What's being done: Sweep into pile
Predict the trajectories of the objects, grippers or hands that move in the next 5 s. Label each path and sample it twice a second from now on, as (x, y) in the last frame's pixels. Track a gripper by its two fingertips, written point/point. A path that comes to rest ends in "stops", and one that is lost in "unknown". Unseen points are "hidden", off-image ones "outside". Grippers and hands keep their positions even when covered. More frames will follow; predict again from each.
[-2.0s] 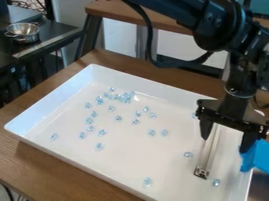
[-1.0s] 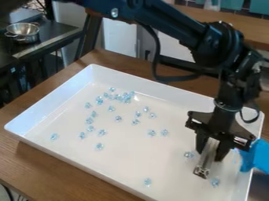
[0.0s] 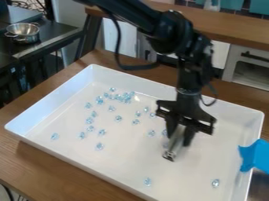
silver aluminium bar: (179, 134) (139, 121) (96, 112) (70, 111) (96, 105) (151, 125) (220, 148) (228, 177) (229, 187) (218, 184) (174, 169)
small translucent blue beads: (123, 118) (115, 116) (97, 113) (87, 112) (85, 112) (85, 112) (85, 112) (85, 112) (86, 112) (85, 112) (83, 112)
black robot gripper: (170, 138)/(186, 146) (131, 124)/(145, 131) (92, 112)/(104, 119) (64, 114)/(77, 119) (89, 106)/(104, 112) (141, 127)/(158, 132) (211, 156)/(233, 159) (216, 179)/(239, 185) (217, 188)/(240, 194) (206, 184)/(229, 191) (163, 170)/(183, 179)

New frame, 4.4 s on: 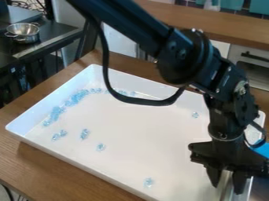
silver aluminium bar: (227, 187) (183, 172) (139, 157) (98, 141) (71, 125) (58, 118) (94, 110) (171, 115) (211, 133) (200, 136) (165, 127)
small translucent blue beads: (86, 112) (84, 112) (82, 111) (79, 110) (75, 108) (70, 108) (68, 112) stops
black robot gripper: (215, 187)/(238, 194) (172, 173)/(192, 181) (129, 159)/(146, 168) (90, 142)/(104, 151) (63, 125)/(76, 133) (49, 118)/(62, 127) (87, 110)/(102, 116) (163, 118)/(180, 124) (201, 137)/(219, 144) (190, 140)/(207, 147) (157, 129)/(172, 136)

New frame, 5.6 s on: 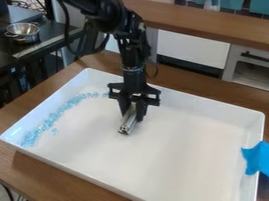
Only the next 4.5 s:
silver aluminium bar: (132, 115) (110, 113) (101, 115) (110, 106) (114, 104) (96, 100) (88, 90) (101, 85) (129, 118) (171, 123)
small translucent blue beads: (65, 112) (64, 112) (63, 112) (63, 112) (63, 110) (61, 110) stops
black robot gripper: (124, 117)/(139, 121) (103, 117)/(119, 118) (94, 121)/(110, 121) (103, 111)/(119, 111) (107, 108)/(123, 109) (89, 104)/(104, 105) (81, 94)/(96, 94) (94, 89)/(110, 89) (121, 121)/(137, 125) (162, 128)/(181, 132)

